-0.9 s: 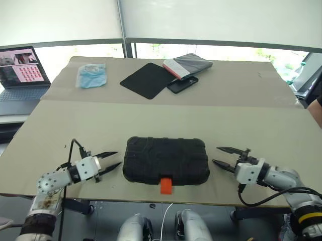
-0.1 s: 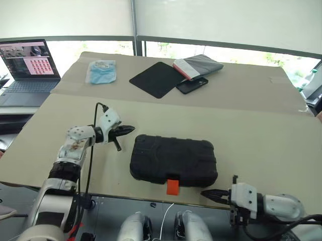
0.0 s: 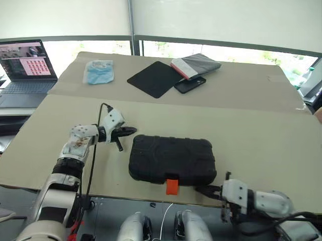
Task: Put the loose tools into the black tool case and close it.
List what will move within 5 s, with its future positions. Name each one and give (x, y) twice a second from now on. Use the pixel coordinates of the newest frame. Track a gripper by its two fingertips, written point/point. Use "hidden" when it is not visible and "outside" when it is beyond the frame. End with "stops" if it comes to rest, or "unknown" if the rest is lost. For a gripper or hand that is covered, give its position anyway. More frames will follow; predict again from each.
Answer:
black tool case with orange latch: (173, 161) (169, 153) (166, 146) (163, 141) stops
left gripper: (137, 129)/(137, 131) (149, 130)/(148, 132) (160, 132)/(160, 133) (172, 134)/(171, 135) (171, 138)/(170, 140) (170, 138)/(169, 140) (168, 138)/(167, 139) (167, 138)/(167, 140) (167, 139)/(166, 141) (155, 138)/(157, 142) (100, 129)/(110, 143)
right gripper: (195, 188)/(194, 189) (194, 176)/(194, 178) (194, 165)/(193, 167) (192, 156)/(191, 158) (186, 160)/(186, 161) (181, 158)/(180, 159) (178, 156)/(178, 157) (175, 151)/(175, 152) (173, 145)/(173, 147) (179, 141)/(177, 145) (218, 138)/(209, 155)

